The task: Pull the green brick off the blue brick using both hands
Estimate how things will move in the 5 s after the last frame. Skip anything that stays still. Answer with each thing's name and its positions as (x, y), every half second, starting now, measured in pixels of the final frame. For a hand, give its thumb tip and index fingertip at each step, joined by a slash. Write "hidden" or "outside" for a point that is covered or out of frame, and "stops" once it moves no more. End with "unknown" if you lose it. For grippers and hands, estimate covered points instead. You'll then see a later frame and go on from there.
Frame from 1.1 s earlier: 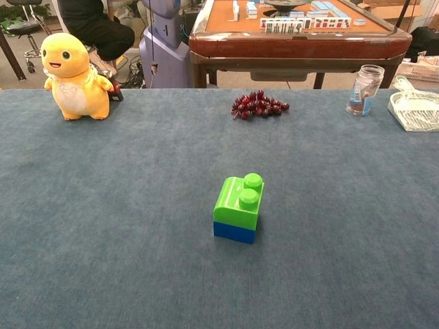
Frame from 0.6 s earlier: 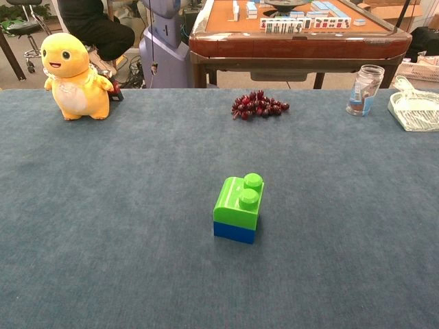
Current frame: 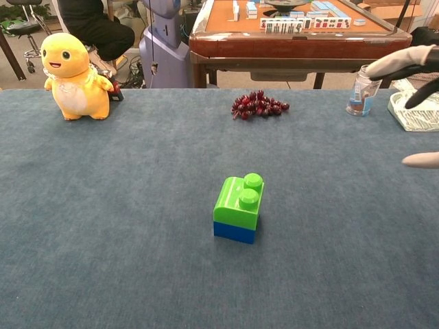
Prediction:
green brick: (239, 202) (239, 202) (239, 202) (239, 202) (239, 201) (243, 195) (250, 185) (250, 184) (251, 183) (255, 172) (280, 93)
blue brick: (238, 217) (238, 217) (238, 217) (238, 217) (238, 217) (243, 211) (249, 203) (250, 202) (250, 202) (253, 192) (272, 117)
right robot hand: (403, 161)/(366, 73) (314, 183)/(279, 94) (268, 201)/(231, 117) (247, 220)/(212, 138) (235, 225)/(205, 147) (245, 212)/(221, 140) (261, 199)/(240, 139) (263, 197)/(243, 153) (259, 201)/(242, 163) (263, 192)/(249, 154) (288, 117)/(273, 75)

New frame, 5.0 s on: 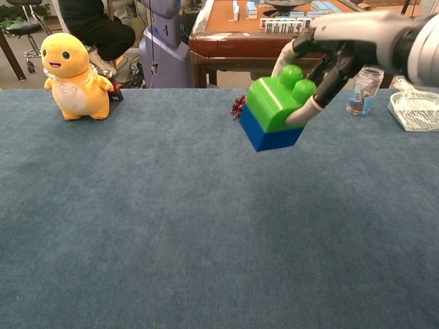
green brick: (280, 98) (286, 23) (244, 4) (207, 3) (185, 14) (178, 19) (178, 19) (202, 12) (271, 84) (277, 207) (270, 255)
blue brick: (272, 121) (271, 53) (226, 33) (190, 34) (170, 45) (164, 50) (161, 53) (158, 64) (158, 109) (189, 121) (234, 125)
left robot hand: outside (82, 62)/(86, 0) (130, 56)/(137, 0) (151, 60)/(162, 5) (157, 61)/(160, 8) (161, 58)/(158, 11) (159, 63)/(156, 16) (157, 84)/(153, 31) (155, 126)/(157, 73) (141, 128)/(149, 65) (97, 128)/(104, 51)
right robot hand: (287, 121)/(273, 80) (291, 49)/(276, 5) (242, 18)/(237, 0) (202, 15)/(204, 0) (180, 27)/(186, 0) (172, 30)/(180, 0) (174, 29)/(182, 0) (194, 21)/(206, 5) (273, 91)/(276, 43) (314, 125)/(312, 55) (379, 130)/(367, 49)

